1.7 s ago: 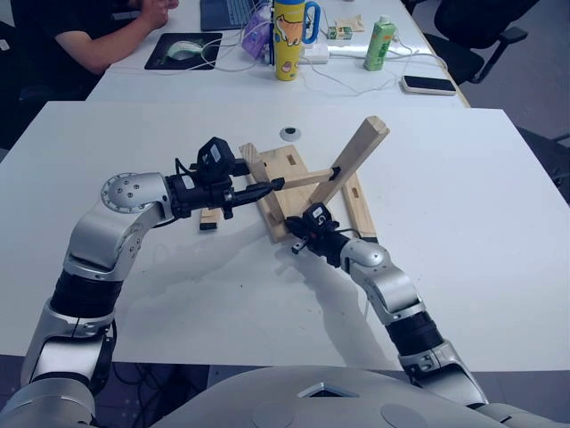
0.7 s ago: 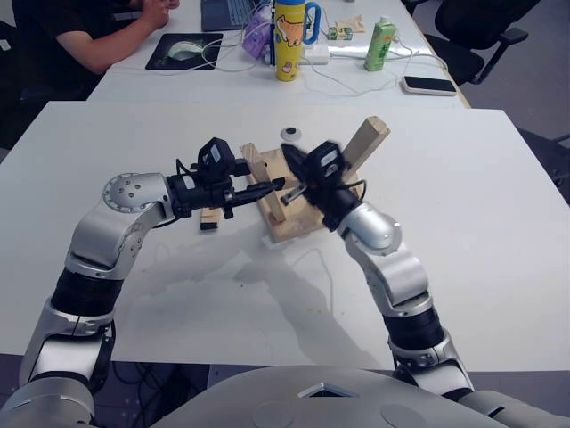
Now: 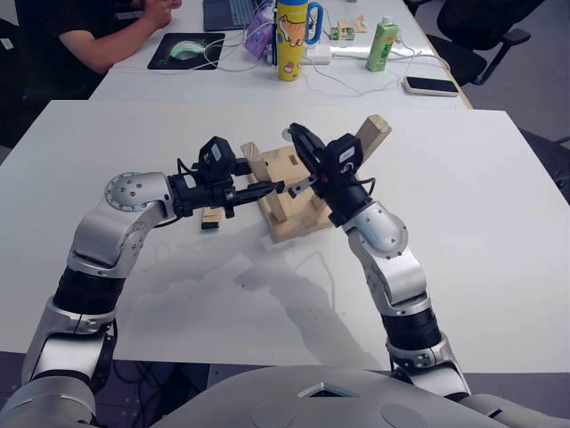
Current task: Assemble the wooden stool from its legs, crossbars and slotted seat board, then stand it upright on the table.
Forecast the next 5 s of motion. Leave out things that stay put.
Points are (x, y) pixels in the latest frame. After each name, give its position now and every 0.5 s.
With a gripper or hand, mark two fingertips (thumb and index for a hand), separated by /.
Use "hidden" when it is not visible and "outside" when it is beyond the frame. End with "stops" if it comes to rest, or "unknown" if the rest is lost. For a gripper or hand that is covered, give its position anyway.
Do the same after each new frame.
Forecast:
partly assembled wooden stool: (307, 183) (307, 182) (307, 182) (307, 181) (306, 181) (305, 181) (304, 181) (304, 181) (303, 181) (307, 178) (299, 170)
left gripper: (279, 185)/(267, 165) (278, 183)/(267, 163) (278, 182)/(267, 161) (278, 180)/(266, 160) outside outside outside outside (226, 37)/(219, 39) (181, 92)/(178, 92) (189, 130)/(185, 130)
right gripper: (289, 127)/(293, 123) (291, 155)/(294, 152) (292, 183)/(295, 180) (294, 211)/(297, 209) (293, 211)/(296, 209) (293, 211)/(295, 209) (292, 211)/(294, 209) (289, 211)/(292, 208) (287, 211)/(290, 208) (287, 206)/(289, 204) (267, 195)/(268, 191)
human hand: (167, 3)/(172, 8) (167, 3)/(171, 8) (166, 3)/(170, 8) (165, 3)/(169, 8) outside outside outside outside (153, 3)/(159, 7) (155, 1)/(159, 6) (153, 0)/(158, 2)

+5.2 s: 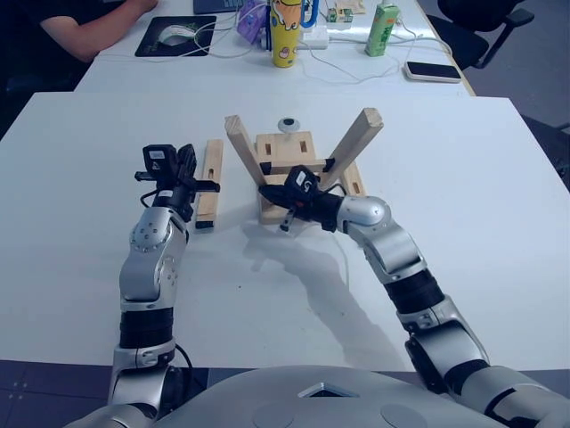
partly assembled wooden stool: (297, 167) (297, 167) (297, 167) (297, 166) (295, 161) (292, 160) (289, 160) (271, 165) (263, 169) stops
left gripper: (191, 144)/(188, 144) (186, 133)/(182, 133) (183, 115)/(180, 115) (201, 108)/(198, 109) (164, 114)/(162, 114) (190, 141)/(187, 139) (215, 168)/(213, 164) (254, 232)/(253, 230) (246, 213)/(244, 210) (238, 196)/(236, 193) (229, 185)/(227, 182)
right gripper: (258, 190)/(260, 186) (349, 150)/(352, 148) (423, 105)/(428, 105) (395, 100)/(399, 100) (376, 134)/(379, 132) (357, 137)/(359, 134) (338, 141)/(339, 137) (299, 156)/(300, 152) (272, 165)/(273, 162) (262, 161)/(263, 158) (278, 154)/(279, 151)

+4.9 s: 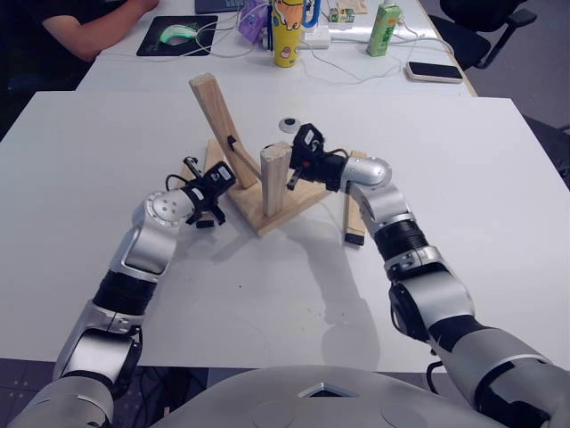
partly assembled wooden stool: (265, 168) (265, 168) (269, 167) (273, 164) (284, 164) (290, 160) (296, 161) stops
slotted wooden leg: (356, 197) (356, 197) (359, 198) (360, 198) (369, 202) stops
left gripper: (231, 181)/(229, 178) (221, 202)/(220, 199) (258, 247)/(256, 244) (253, 215)/(251, 212) (254, 191)/(252, 188) (261, 184)/(259, 181) (263, 183)/(261, 181) (255, 177)/(252, 174) (209, 149)/(199, 145) (190, 149)/(176, 145) (189, 169)/(174, 166)
right gripper: (265, 150)/(266, 146) (331, 171)/(332, 169) (327, 186)/(327, 184) (314, 205)/(314, 202) (286, 195)/(286, 193) (336, 173)/(337, 170) (333, 187)/(333, 185) (333, 194)/(334, 191) (344, 170)/(351, 166) (343, 163)/(352, 158) (332, 167)/(342, 162)

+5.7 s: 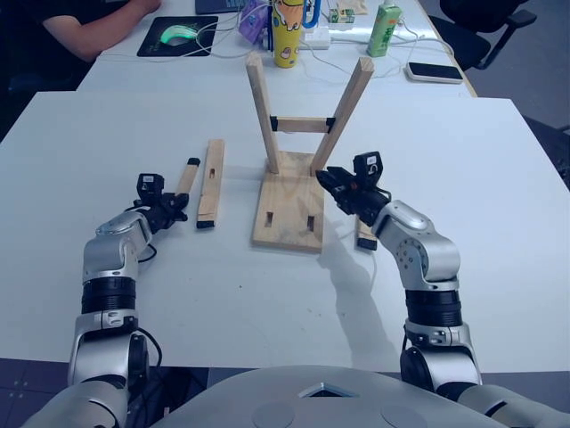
short wooden crossbar with black ends: (186, 182) (156, 145) (222, 131) (270, 148) (279, 157) (281, 161) (375, 153) (395, 169) (390, 177) stops
left gripper: (188, 196)/(172, 195) (161, 164)/(144, 164) (217, 163)/(200, 152) (261, 178)/(247, 166) (270, 186)/(257, 173) (273, 188)/(261, 176) (242, 181)/(216, 169) (256, 183)/(231, 171) (255, 182)/(230, 169) stops
right gripper: (316, 172)/(329, 167) (303, 180)/(314, 174) (293, 166)/(298, 172) (291, 125)/(296, 137) (292, 118)/(296, 129) (294, 123)/(297, 131) (393, 120)/(405, 119) (419, 137)/(430, 136) (414, 147)/(424, 146) (411, 144)/(421, 143) (404, 146)/(413, 144)

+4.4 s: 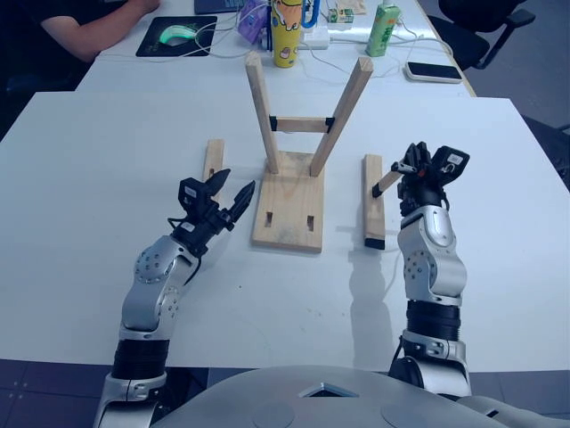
left gripper: (255, 180)/(230, 169) (252, 179)/(227, 168) (250, 179)/(224, 169) (252, 174)/(225, 162) (258, 178)/(232, 169) (256, 174)/(230, 165) (255, 172)/(229, 163) (252, 171)/(226, 163) (251, 171)/(224, 163) (253, 182)/(227, 174) (254, 190)/(228, 182)
right gripper: (412, 144)/(423, 143) (404, 145)/(414, 144) (401, 146)/(411, 144) (395, 136)/(411, 136) (443, 0)/(453, 0) (418, 64)/(426, 64) (420, 62)/(429, 62) (426, 52)/(435, 52) (406, 97)/(413, 98) (375, 144)/(383, 143) (361, 190)/(379, 187)

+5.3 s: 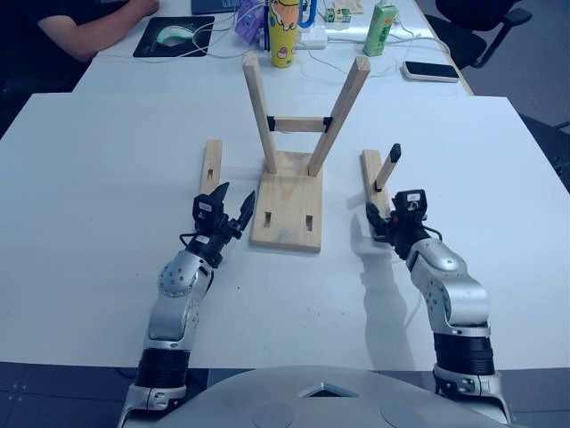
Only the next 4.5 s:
short wooden crossbar with black ends: (387, 168) (384, 169) (436, 136) (465, 10) (375, 95) (349, 128) (341, 139) (333, 147) (285, 126) (246, 110)
slotted wooden leg: (377, 196) (372, 195) (411, 157) (386, 40) (313, 134) (295, 170) (289, 180) (284, 187) (238, 161) (200, 140)
left gripper: (255, 191)/(229, 183) (256, 189)/(230, 180) (246, 173)/(220, 166) (248, 163)/(224, 154) (266, 146)/(253, 144) (276, 144)/(263, 151) (273, 151)/(264, 159) (269, 160)/(264, 165) (228, 139)/(224, 145) (195, 123)/(191, 128)
right gripper: (368, 203)/(395, 198) (367, 210)/(387, 208) (400, 176)/(422, 179) (378, 73)/(386, 81) (329, 170)/(342, 163) (319, 205)/(329, 192) (318, 202)/(326, 198) (319, 193)/(323, 201) (319, 217)/(325, 206) (320, 235)/(326, 210)

